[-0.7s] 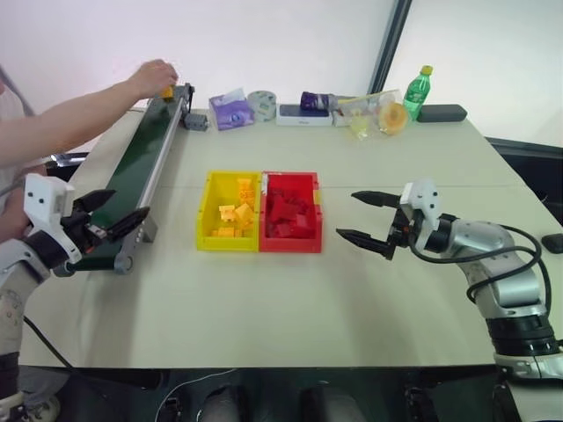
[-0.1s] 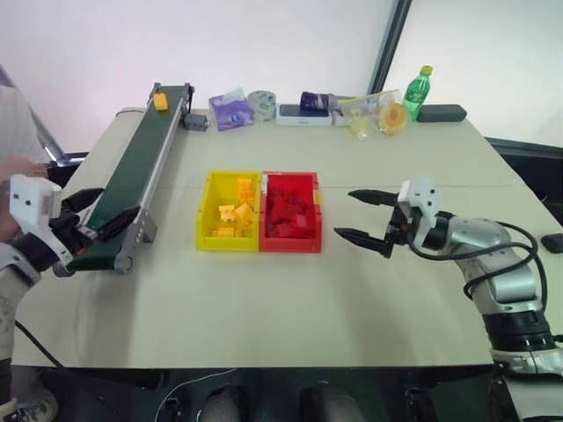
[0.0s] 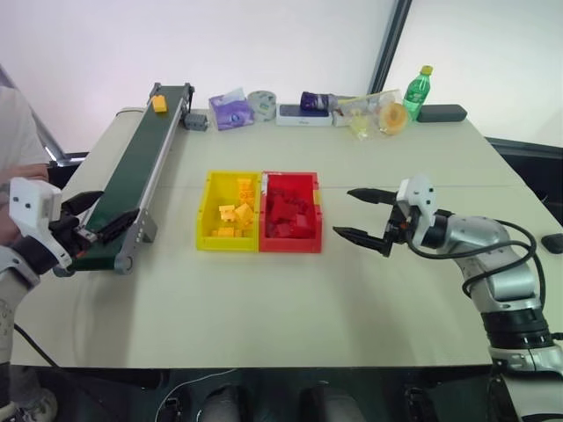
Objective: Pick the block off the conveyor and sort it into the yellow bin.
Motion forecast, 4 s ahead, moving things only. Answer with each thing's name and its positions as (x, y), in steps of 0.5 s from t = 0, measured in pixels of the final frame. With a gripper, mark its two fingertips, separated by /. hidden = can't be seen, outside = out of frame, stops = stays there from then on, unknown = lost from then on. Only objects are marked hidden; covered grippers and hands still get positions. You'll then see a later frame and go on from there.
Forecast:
yellow toy block: (159, 104) (154, 116) (148, 127) (142, 141) (135, 157) (125, 174) (112, 182) (138, 158) (233, 168)
left gripper: (104, 192)/(139, 209) (84, 185)/(128, 192) (65, 178)/(117, 174) (78, 177)/(126, 176) (90, 176)/(131, 175) (102, 179)/(134, 175) (103, 182)/(127, 180) (128, 156)/(153, 157) (227, 162)/(247, 172)
right gripper: (347, 192)/(333, 228) (340, 192)/(327, 229) (334, 192)/(322, 229) stops

